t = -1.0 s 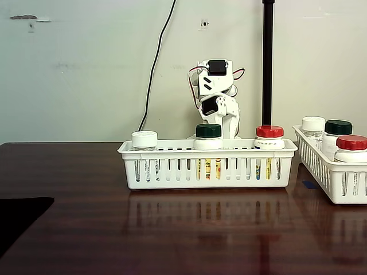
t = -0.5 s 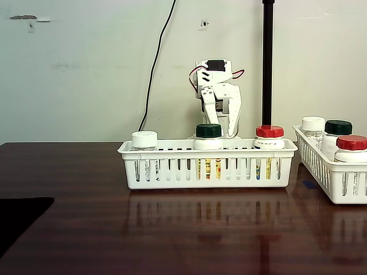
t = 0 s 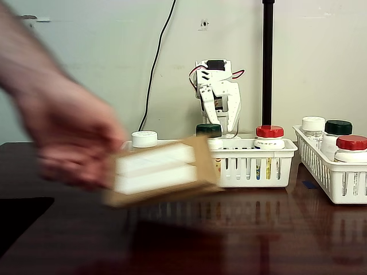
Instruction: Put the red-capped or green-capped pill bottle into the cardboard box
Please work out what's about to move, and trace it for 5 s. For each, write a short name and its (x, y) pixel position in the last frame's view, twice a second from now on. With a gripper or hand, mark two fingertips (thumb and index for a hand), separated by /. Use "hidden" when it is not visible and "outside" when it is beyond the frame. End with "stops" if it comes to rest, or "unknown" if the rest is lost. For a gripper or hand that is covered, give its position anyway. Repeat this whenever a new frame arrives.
cardboard box labeled JOHN: (163, 175) (209, 196) stops
red-capped pill bottle: (351, 168) (351, 168) (351, 161) (350, 154) (350, 147) (228, 135) (209, 183) stops
green-capped aspirin bottle: (209, 153) (209, 153) (209, 153) (209, 153) (209, 153) (209, 153) (209, 153) (209, 153) (207, 151) (208, 137) (216, 98)
white robot gripper: (219, 132)/(229, 132) (217, 124)/(224, 124) (210, 119)/(226, 118) (203, 114)/(228, 112) (197, 109)/(231, 105) (198, 109)/(234, 107) (187, 115)/(224, 116) (191, 138)/(225, 137) (190, 143)/(222, 143) (191, 134)/(224, 132) (198, 103)/(232, 101)
human hand: (122, 150)/(114, 181) (159, 158)/(124, 176) (225, 150)/(203, 158) (291, 143)/(282, 140) (357, 135)/(361, 121) (226, 118)/(244, 108) (209, 168)/(231, 157) outside outside outside outside

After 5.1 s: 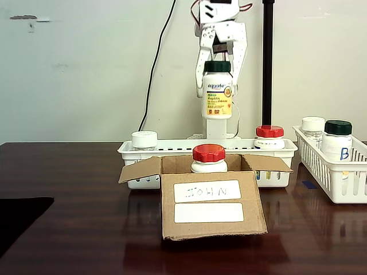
cardboard box labeled JOHN: (209, 196) (209, 196) (207, 197) (206, 198) (208, 197) (208, 197) (209, 195) (139, 182) hidden hidden hidden
red-capped pill bottle: (209, 183) (209, 183) (207, 184) (202, 185) (202, 184) (202, 184) (205, 184) (143, 167) hidden hidden hidden
green-capped aspirin bottle: (217, 90) (222, 101) (226, 120) (217, 136) (216, 150) (225, 172) (229, 172) (175, 150) hidden hidden hidden
white robot gripper: (200, 97)/(234, 95) (202, 97)/(241, 96) (206, 116)/(246, 116) (197, 132)/(236, 131) (194, 128)/(231, 127) (197, 105)/(227, 104) (212, 68)/(219, 68) (218, 93)/(225, 93) (230, 121)/(237, 121) (242, 141)/(250, 141) (240, 147)/(248, 146)
human hand: outside outside outside outside outside outside (167, 154)/(150, 184) (104, 148)/(92, 173) outside outside outside

